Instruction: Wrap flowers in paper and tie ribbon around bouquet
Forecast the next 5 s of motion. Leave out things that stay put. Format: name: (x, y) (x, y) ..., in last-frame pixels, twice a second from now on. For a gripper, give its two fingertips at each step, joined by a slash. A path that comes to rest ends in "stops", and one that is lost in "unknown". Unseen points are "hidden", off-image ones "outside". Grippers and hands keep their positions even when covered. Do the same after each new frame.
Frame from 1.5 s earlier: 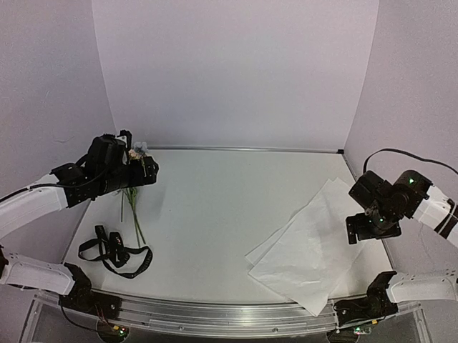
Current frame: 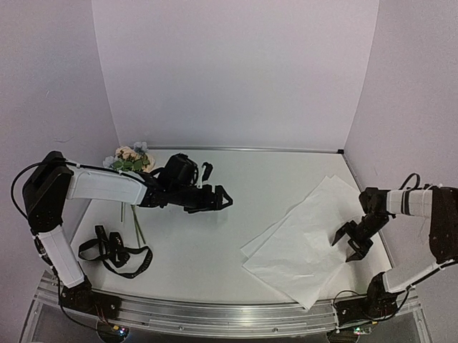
white wrapping paper: (306, 242) (301, 237) (297, 233) (292, 229) (284, 227) (275, 225) (256, 219) (232, 197) (255, 211) (252, 214) (248, 216)
left gripper: (232, 204)/(233, 201) (234, 216)/(235, 213) (236, 228)/(237, 225) (237, 239)/(239, 236) (224, 237)/(225, 233) (210, 233)/(212, 230) (199, 223)/(200, 219) (222, 197)/(223, 194) (261, 233)/(263, 229) (252, 223)/(255, 220) (241, 210)/(243, 207)
right gripper: (332, 245)/(346, 261) (325, 242)/(339, 256) (317, 238)/(332, 251) (311, 235)/(325, 246) (318, 231)/(331, 243) (322, 227)/(334, 239) (310, 218)/(315, 222) (273, 199)/(279, 206) (293, 178)/(309, 196) (288, 179)/(301, 193) (282, 182)/(290, 190)

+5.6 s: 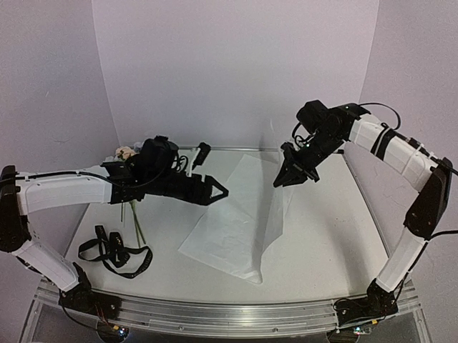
white wrapping paper: (243, 218) (246, 220) (250, 222) (254, 223) (251, 222) (247, 220) (242, 217) (238, 214) (238, 215) stops
left gripper: (227, 195)/(228, 191) (224, 197)/(226, 193) (221, 198)/(222, 195) (217, 200)/(219, 197) (208, 190)/(210, 188) (197, 179)/(200, 178) (192, 175)/(194, 173) (189, 171)/(191, 169) (190, 169)/(193, 166) (167, 167)/(178, 165) (126, 178)/(145, 175)
right gripper: (274, 186)/(277, 186) (280, 192)/(283, 193) (287, 200)/(290, 201) (295, 208)/(297, 209) (302, 229)/(305, 230) (309, 252)/(313, 253) (290, 257)/(294, 259) (270, 258)/(279, 261) (266, 259)/(284, 263) (273, 259)/(296, 262) (273, 258)/(295, 261)

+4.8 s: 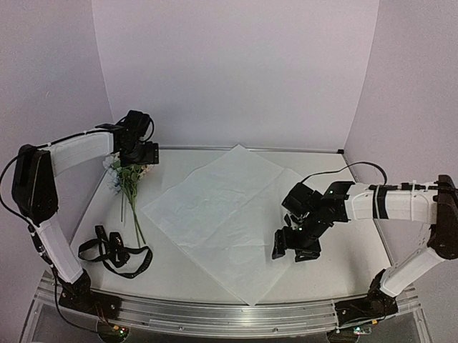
bunch of artificial flowers: (130, 176) (130, 176) (131, 175) (129, 171) (130, 170) (130, 175) (130, 177) (131, 176) (132, 174) (164, 140) (231, 145)
left gripper: (141, 164)/(157, 163) (109, 195)/(131, 188) (116, 193)/(128, 189) (118, 185)/(124, 183) (125, 188)/(130, 185) (123, 210)/(140, 205) (119, 212)/(140, 206) (119, 209)/(137, 204) (129, 203)/(134, 202) (158, 172)/(162, 170) (225, 177)/(229, 176)
right gripper: (273, 259)/(296, 261) (272, 257)/(293, 261) (271, 257)/(292, 261) (271, 257)/(291, 261) (270, 257)/(290, 262) (268, 257)/(289, 262) (266, 256)/(287, 262) (266, 256)/(286, 262) (266, 256)/(287, 262) (273, 248)/(294, 254) (294, 248)/(315, 254)

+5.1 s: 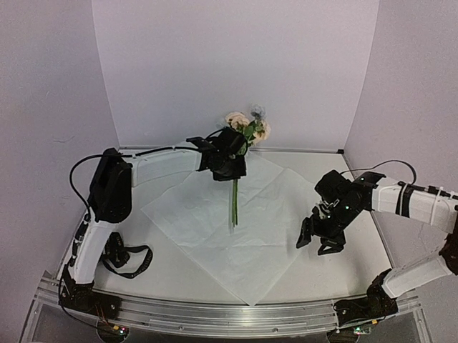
white wrapping paper: (239, 219) (239, 219) (239, 219) (239, 219) (239, 219) (239, 219) (239, 219) (238, 221) (234, 223) (232, 225) (230, 221)
bunch of artificial flowers: (241, 146) (247, 162) (248, 169) (250, 174) (250, 174) (250, 174) (249, 174) (248, 174) (247, 175) (245, 178) (244, 179)
left gripper: (235, 179)/(239, 178) (241, 192)/(246, 191) (225, 194)/(238, 191) (208, 201)/(228, 195) (195, 226)/(210, 218) (182, 251)/(192, 240) (185, 252)/(194, 243) (185, 251)/(189, 247) (180, 244)/(183, 242) (175, 246)/(177, 244) (166, 238)/(173, 231)
right gripper: (297, 248)/(318, 254) (307, 253)/(329, 259) (305, 254)/(329, 258) (301, 256)/(326, 259) (294, 262)/(313, 267) (286, 269)/(301, 276) (284, 275)/(300, 281) (281, 293)/(295, 297) (268, 304)/(274, 311) (258, 301)/(262, 305) (252, 279)/(262, 288)

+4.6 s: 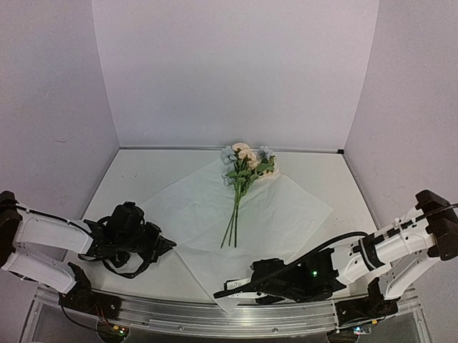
white wrapping paper: (232, 225) (230, 220) (228, 215) stops
left gripper: (174, 247)/(177, 244) (164, 235)/(172, 228) (154, 224)/(166, 211) (171, 231)/(181, 221) (191, 239)/(197, 233) (205, 246)/(208, 243) (206, 248)/(209, 246) (203, 249)/(206, 246) (184, 252)/(187, 249) (168, 250)/(170, 247) (192, 231)/(195, 228)
right gripper: (256, 300)/(260, 304) (251, 274)/(262, 284) (246, 248)/(263, 264) (248, 246)/(263, 256) (252, 245)/(263, 249) (256, 246)/(266, 244) (259, 250)/(272, 248) (263, 256)/(273, 256) (265, 255)/(274, 255) (267, 254)/(277, 254) (273, 247)/(291, 248)

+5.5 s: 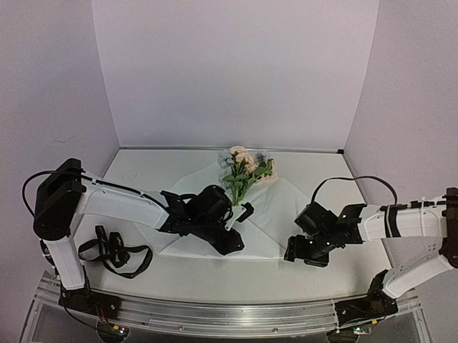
white wrapping paper: (228, 216) (228, 216) (228, 216) (228, 216) (231, 218) (238, 223) (247, 228) (248, 229) (248, 230) (249, 233) (250, 234)
bunch of artificial flowers: (242, 180) (242, 180) (243, 180) (243, 180) (245, 182) (257, 187) (265, 189) (266, 190) (267, 191) stops
left gripper: (241, 249)/(244, 247) (248, 259)/(251, 257) (250, 260)/(253, 258) (251, 260)/(254, 258) (260, 263)/(263, 261) (267, 266)/(270, 264) (272, 262)/(274, 260) (287, 249)/(290, 247) (283, 249)/(287, 247) (267, 229)/(270, 226) (235, 256)/(238, 253)
right gripper: (285, 260)/(305, 263) (282, 250)/(297, 259) (281, 249)/(292, 258) (284, 252)/(289, 257) (295, 254)/(298, 257) (303, 253)/(306, 256) (315, 262)/(318, 266) (316, 264)/(318, 268) (316, 263)/(319, 267) (321, 261)/(325, 264) (325, 259)/(328, 263)

